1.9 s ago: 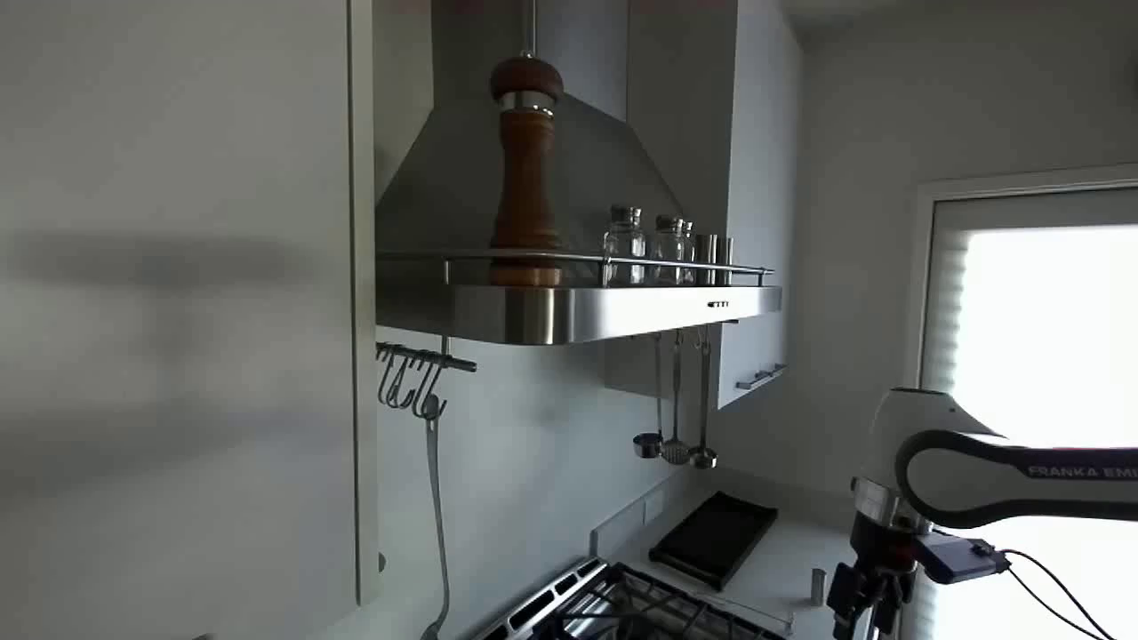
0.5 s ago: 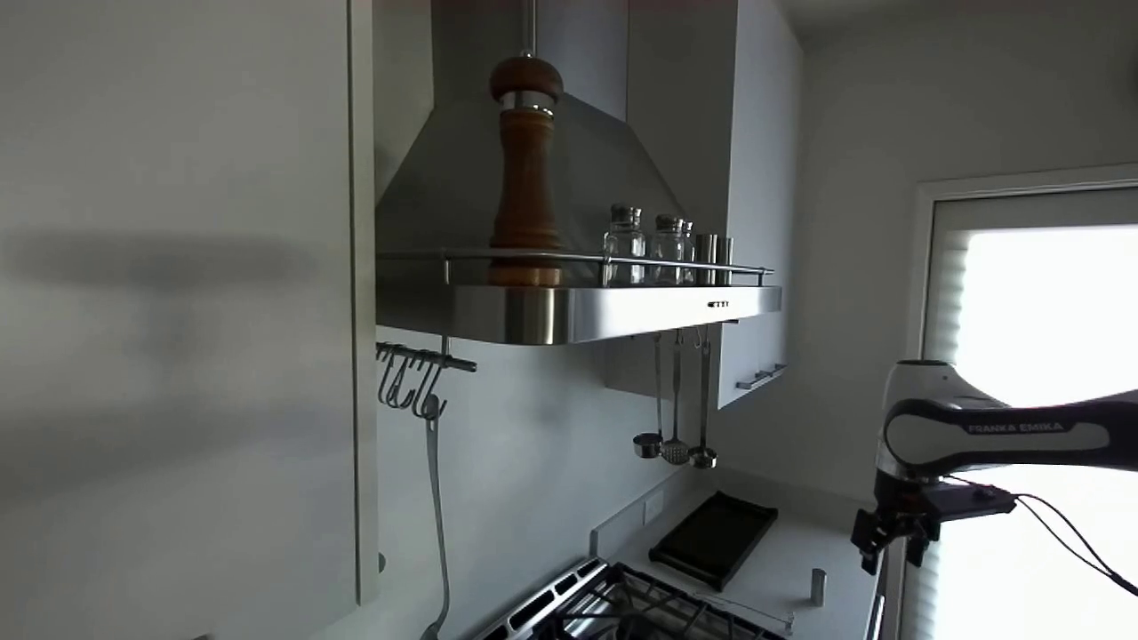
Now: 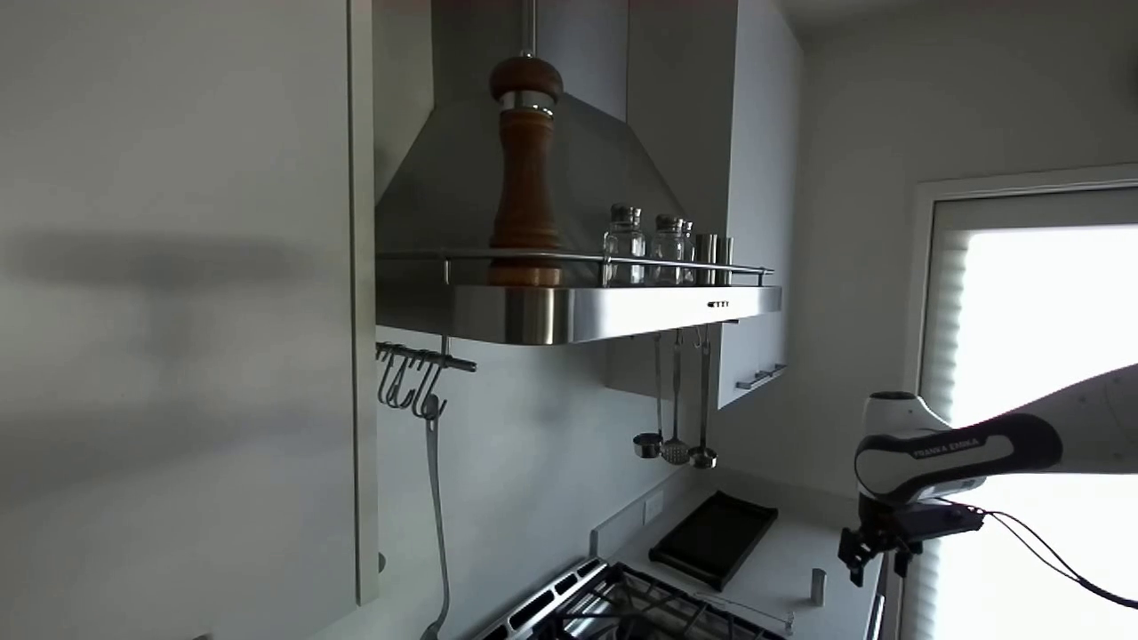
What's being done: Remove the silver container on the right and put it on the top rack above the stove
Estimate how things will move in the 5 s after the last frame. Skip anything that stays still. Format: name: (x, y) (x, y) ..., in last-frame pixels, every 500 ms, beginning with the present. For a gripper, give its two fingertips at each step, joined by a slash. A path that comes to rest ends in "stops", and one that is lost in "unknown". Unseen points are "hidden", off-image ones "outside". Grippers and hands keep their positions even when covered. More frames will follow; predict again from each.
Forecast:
gripper: (898, 575)/(858, 584) (899, 581)/(858, 589) (905, 585)/(863, 591) (888, 565)/(848, 569) (864, 555)/(825, 558) (851, 558)/(814, 560) (847, 567)/(810, 569) (843, 570)/(806, 573) (839, 568)/(802, 569) (833, 577)/(796, 576) (843, 586)/(806, 585)

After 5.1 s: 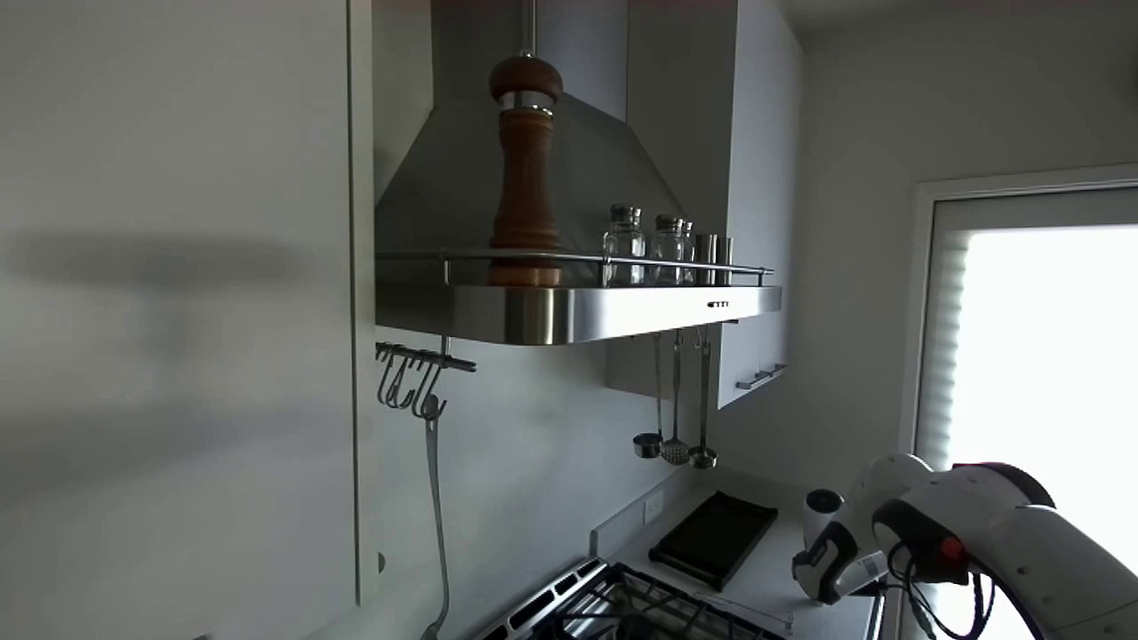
gripper: (844, 585)/(807, 585) (840, 583)/(807, 582) (830, 580)/(815, 579) (831, 578)/(817, 577) (825, 577)/(811, 576) (827, 579)/(806, 577) (827, 577)/(806, 575) (822, 572)/(808, 571) (833, 532)/(819, 533) (838, 506)/(823, 507) (834, 498)/(819, 500)

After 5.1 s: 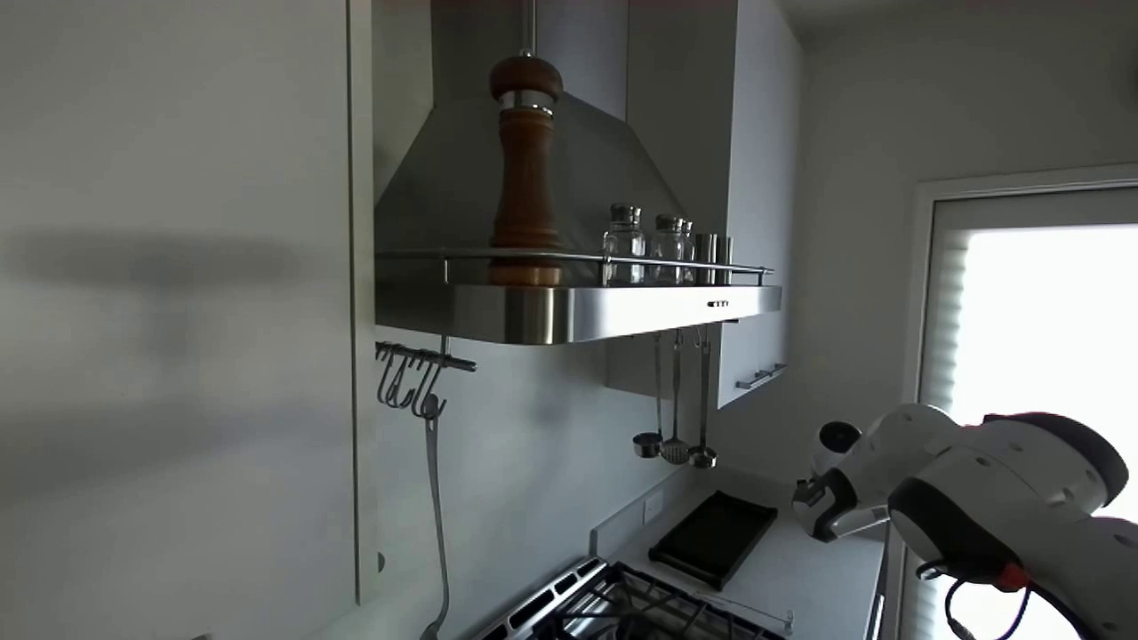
small silver cylindrical container: hidden hidden hidden (836, 447) (841, 411) (838, 372) (830, 359) (833, 338) (834, 304) (825, 284) (819, 271)
gripper: (834, 498)/(819, 500) (848, 473)/(833, 475) (846, 447)/(830, 450) (842, 441)/(826, 445) (850, 399)/(834, 403) (843, 365)/(827, 368) (836, 352)/(820, 355) (839, 333)/(823, 335) (845, 296)/(828, 296) (834, 270)/(818, 270) (831, 270)/(814, 270)

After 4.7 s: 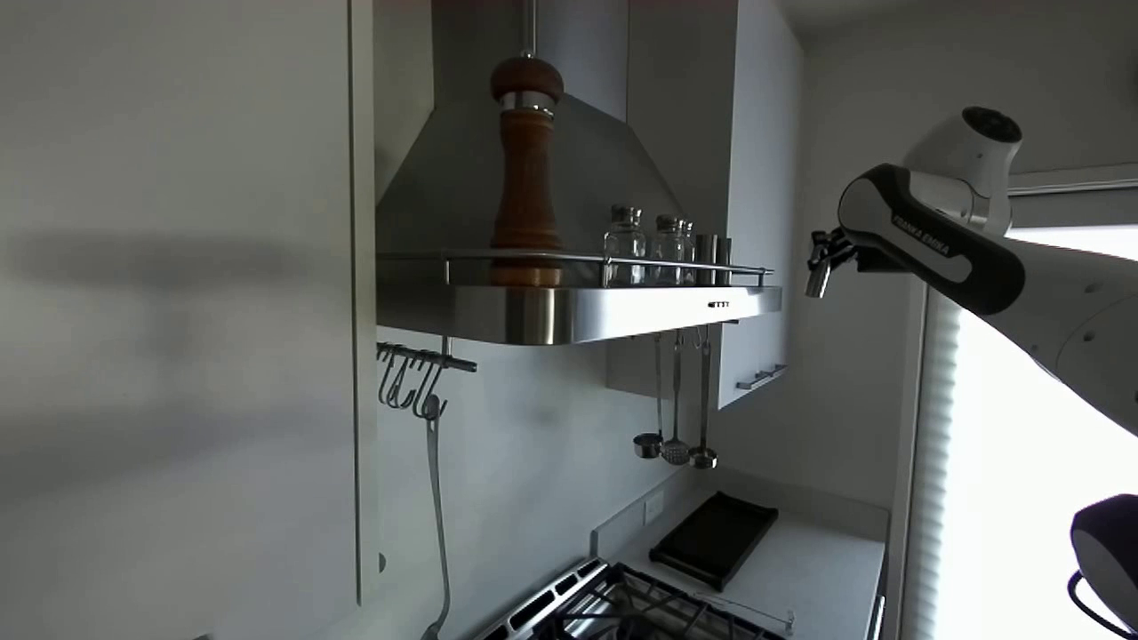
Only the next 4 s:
small silver cylindrical container: (820, 277) (817, 265) (805, 236) (776, 235) (759, 242) (747, 253) (740, 260) stops
gripper: (831, 270)/(814, 270) (830, 255)/(813, 255) (820, 228)/(803, 226) (791, 230)/(776, 226) (770, 237)/(756, 233) (761, 246)/(747, 243) (752, 255)/(739, 251) stops

